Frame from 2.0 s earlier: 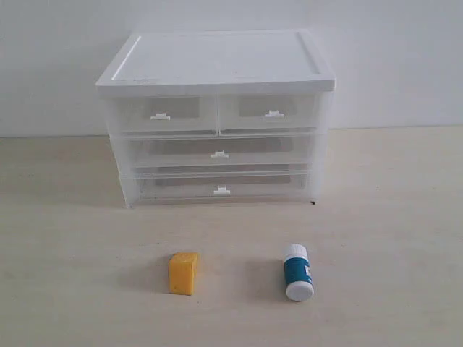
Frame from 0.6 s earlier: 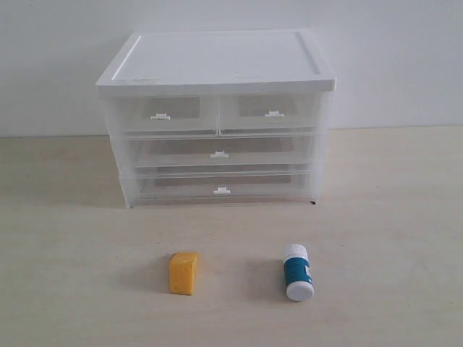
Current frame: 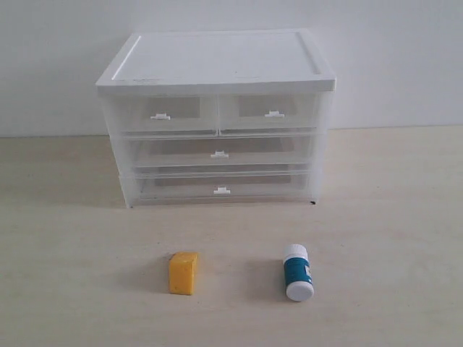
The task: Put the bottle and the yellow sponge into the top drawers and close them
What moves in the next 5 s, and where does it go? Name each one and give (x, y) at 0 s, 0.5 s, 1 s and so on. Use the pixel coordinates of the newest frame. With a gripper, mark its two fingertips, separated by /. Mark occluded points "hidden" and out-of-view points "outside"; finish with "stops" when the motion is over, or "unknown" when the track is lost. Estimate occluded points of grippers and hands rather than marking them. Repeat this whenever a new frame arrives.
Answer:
robot's left gripper: outside (70, 62)/(73, 62) (120, 125)/(122, 127) (131, 111)/(146, 126) (130, 118)/(148, 134) (131, 115)/(150, 131) (132, 113)/(151, 130) (136, 110)/(154, 126) (136, 110)/(155, 126) (137, 108)/(155, 124) (136, 106)/(154, 122)
robot's right gripper: outside outside (443, 77)/(443, 77) (407, 109)/(407, 109) (280, 135)/(302, 111) (280, 142)/(281, 111) (269, 129)/(269, 100) (269, 130)/(269, 103) (262, 128)/(261, 102) (272, 116)/(272, 112) (278, 113)/(278, 113)

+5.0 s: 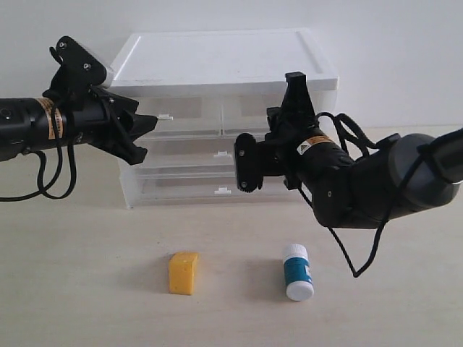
small clear plastic drawer: (273, 111) (277, 114) (277, 114) (276, 113) (274, 112) (274, 112) (272, 111) (272, 111) (274, 114) (277, 118) (280, 122)
robot's right gripper: (277, 113)/(277, 112) (292, 136)/(292, 136) (285, 127)/(288, 118) (286, 128)/(289, 95) (293, 127)/(294, 118) (291, 138)/(293, 112) (273, 128)/(275, 102) (275, 113)/(275, 112) (278, 115)/(278, 115) (276, 125)/(276, 125) (280, 136)/(280, 136)

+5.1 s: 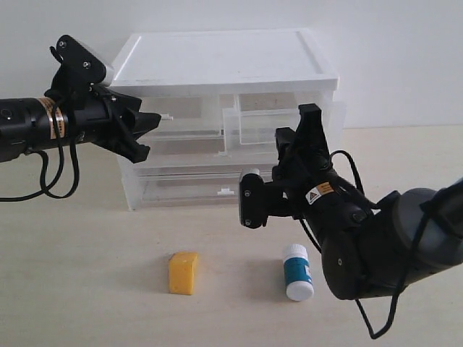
white bottle with teal label: (297, 273) (297, 273) (297, 273) (297, 273) (297, 273) (297, 273) (297, 273) (296, 273) (295, 273) (278, 254) (288, 138)
robot's right gripper: (281, 137)/(281, 137) (284, 142)/(284, 141) (280, 145)/(280, 145) (279, 148)/(279, 148) (270, 172)/(277, 139) (282, 217)/(297, 185) (288, 265)/(319, 243) (288, 269)/(322, 258) (273, 284)/(314, 270) (261, 271)/(283, 260) (309, 126)/(326, 97)

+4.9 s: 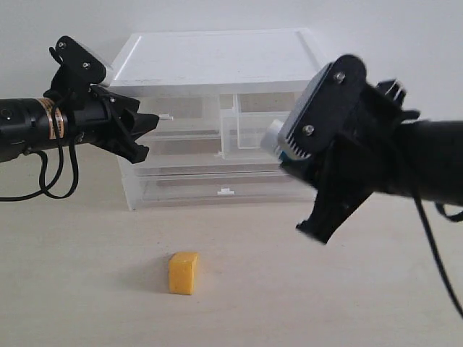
white bottle with teal label: (292, 149) (276, 95) (276, 93) hidden hidden (298, 131) (298, 127) (298, 127) (293, 114) (290, 106) (289, 108)
small clear plastic drawer: (281, 125) (281, 125) (281, 125) (281, 125) (281, 125) (281, 127) (281, 125) (281, 125) (275, 117) (271, 112) (270, 113)
robot's left gripper: (137, 106)/(156, 121) (136, 107)/(155, 123) (136, 108)/(155, 123) (136, 108)/(155, 123) (136, 108)/(155, 123) (136, 108)/(154, 123) (135, 108)/(154, 123) (135, 108)/(154, 123) (135, 108)/(154, 123) (136, 108)/(154, 124) (140, 114)/(157, 133)
robot's right gripper: (282, 169)/(299, 141) (280, 83)/(284, 50) (280, 97)/(281, 68) (292, 103)/(293, 76) (295, 97)/(296, 64) (282, 72)/(293, 35) (325, 97)/(325, 97) (304, 143)/(304, 142) (286, 126)/(287, 126) (279, 125)/(279, 125) (302, 130)/(302, 130)

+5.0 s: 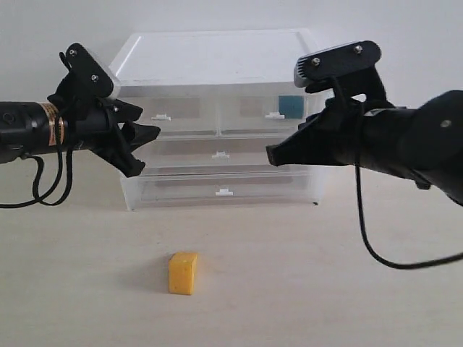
small clear plastic drawer: (164, 114) (164, 114) (164, 114) (164, 114) (164, 114) (164, 114) (164, 114) (161, 119) (154, 127) stops
robot's left gripper: (140, 114)/(157, 133) (147, 117)/(157, 152) (165, 129)/(163, 166) (164, 105)/(163, 142) (165, 114)/(165, 140) (165, 118)/(165, 131) (164, 125)/(163, 128) (161, 130)/(160, 133) (156, 142)/(156, 145) (166, 157)/(166, 160) (155, 128)/(155, 172)
robot's right gripper: (302, 130)/(302, 130) (336, 147)/(336, 147) (333, 151)/(333, 151) (337, 139)/(338, 139) (319, 121)/(319, 121) (281, 116)/(281, 116) (282, 113)/(282, 113) (285, 105)/(285, 105) (299, 110)/(299, 110) stops

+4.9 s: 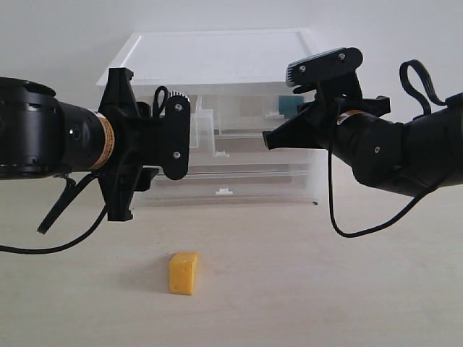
robot's left gripper: (154, 130)/(155, 170) (149, 140)/(148, 166) (152, 136)/(151, 161) (146, 140)/(146, 147) (147, 152)/(147, 155) (148, 160)/(148, 163) (162, 138)/(161, 182) (87, 35)/(119, 81) (82, 92)/(100, 104) (130, 217)/(181, 235) (161, 248)/(209, 259)
robot's right gripper: (300, 110)/(300, 110) (300, 110)/(300, 110) (299, 109)/(299, 109) (298, 109)/(299, 109) (298, 109)/(298, 109) (298, 109)/(298, 109) (298, 109)/(298, 109) (297, 114)/(297, 114) (297, 98)/(297, 98) stops

